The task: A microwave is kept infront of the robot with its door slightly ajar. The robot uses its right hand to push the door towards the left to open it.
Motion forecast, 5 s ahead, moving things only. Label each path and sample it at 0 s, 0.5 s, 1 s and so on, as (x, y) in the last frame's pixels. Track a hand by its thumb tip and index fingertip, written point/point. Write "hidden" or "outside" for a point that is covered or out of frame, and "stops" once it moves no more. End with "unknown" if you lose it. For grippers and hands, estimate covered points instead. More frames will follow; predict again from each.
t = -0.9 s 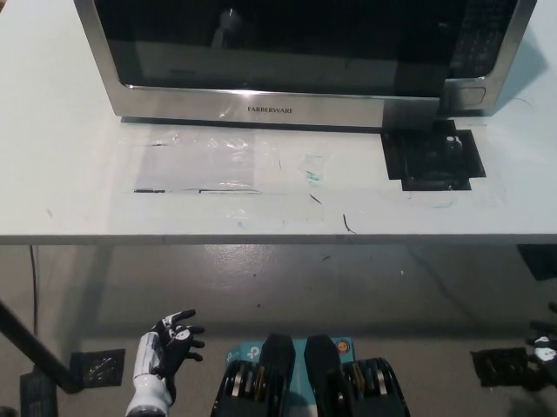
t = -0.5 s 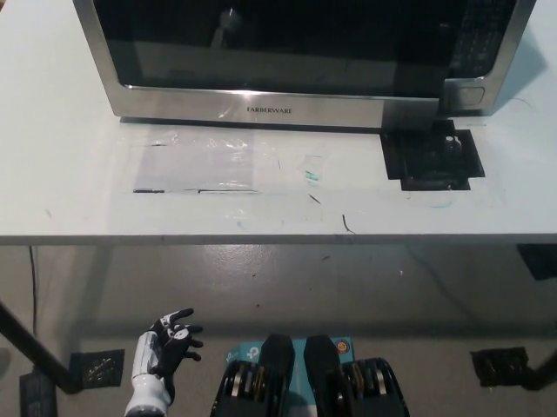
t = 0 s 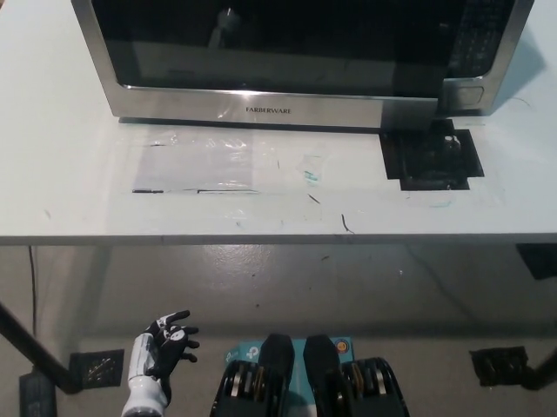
microwave door with steel frame: (273, 56) (273, 56) (273, 56) (273, 56) (260, 54) (252, 63) (249, 87) (241, 118) (218, 144) (192, 155) (178, 161)
right robot hand: outside outside (551, 35)/(539, 13) (501, 14)/(515, 0) (464, 20)/(477, 0) (458, 57)/(470, 17) (442, 133)/(447, 79) (404, 203)/(399, 145) (373, 244)/(363, 190) (395, 262)/(387, 209) (474, 307)/(473, 265)

